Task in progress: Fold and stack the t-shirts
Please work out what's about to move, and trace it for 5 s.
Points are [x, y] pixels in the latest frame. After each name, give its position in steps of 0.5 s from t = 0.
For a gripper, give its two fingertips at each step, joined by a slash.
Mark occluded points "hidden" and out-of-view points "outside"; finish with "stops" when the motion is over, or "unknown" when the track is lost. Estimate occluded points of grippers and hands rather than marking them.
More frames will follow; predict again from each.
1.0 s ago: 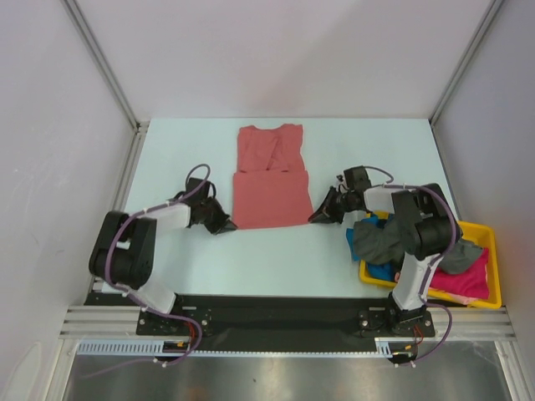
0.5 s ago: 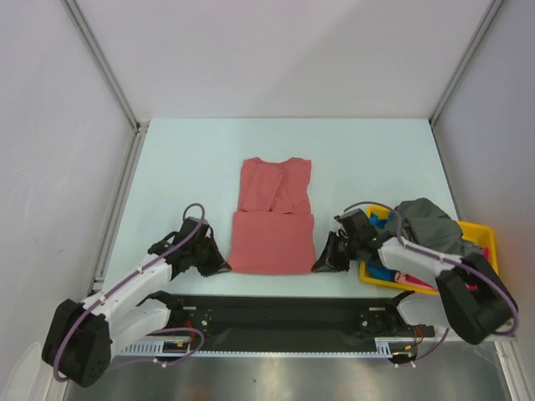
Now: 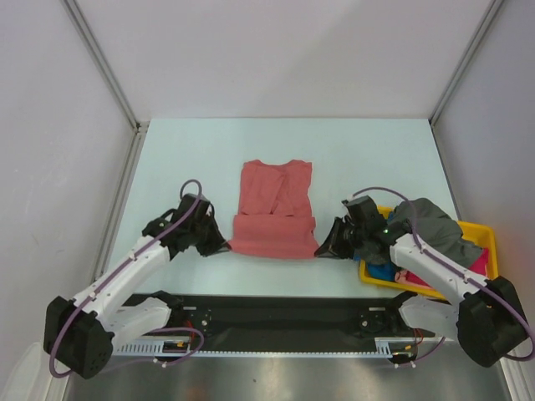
salmon red t-shirt: [274, 211] [274, 197] [274, 192] [274, 189] [274, 186] [274, 184] stops
robot's left gripper: [228, 247]/[228, 247] [227, 201]/[227, 201] [232, 175]/[232, 175] [236, 167]/[236, 167] [238, 159]/[238, 159] [240, 155]/[242, 154] [233, 151]/[238, 148] [265, 170]/[266, 168] [255, 156]/[256, 154] [245, 152]/[250, 147] [229, 165]/[236, 161]
robot's right gripper: [317, 254]/[317, 254] [314, 203]/[314, 203] [312, 178]/[312, 178] [311, 167]/[311, 167] [309, 163]/[309, 163] [306, 155]/[309, 158] [313, 147]/[319, 153] [277, 169]/[277, 169] [292, 156]/[293, 156] [305, 140]/[307, 143] [323, 136]/[338, 145]

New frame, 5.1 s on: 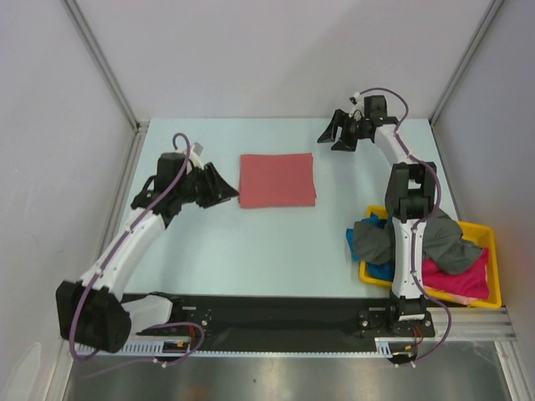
salmon red t-shirt: [277, 180] [277, 180] [277, 180] [304, 173] [360, 160] [380, 152] [392, 145] [397, 142] [399, 141] stops
robot's left gripper: [230, 196]/[237, 192] [215, 217]/[223, 212] [214, 220]/[222, 216] [210, 231]/[219, 226] [221, 249]/[233, 249] [216, 238]/[230, 239] [209, 231]/[223, 229] [211, 231]/[225, 229] [211, 232]/[225, 230] [214, 227]/[228, 225] [218, 223]/[234, 216]
robot's right gripper: [319, 142]/[331, 149] [304, 158]/[315, 163] [302, 167]/[305, 169] [330, 159]/[330, 159] [390, 147]/[390, 147] [407, 138]/[407, 138] [416, 129]/[416, 129] [420, 124]/[420, 124] [423, 122]/[423, 122] [408, 125]/[433, 120] [300, 138]/[327, 138]

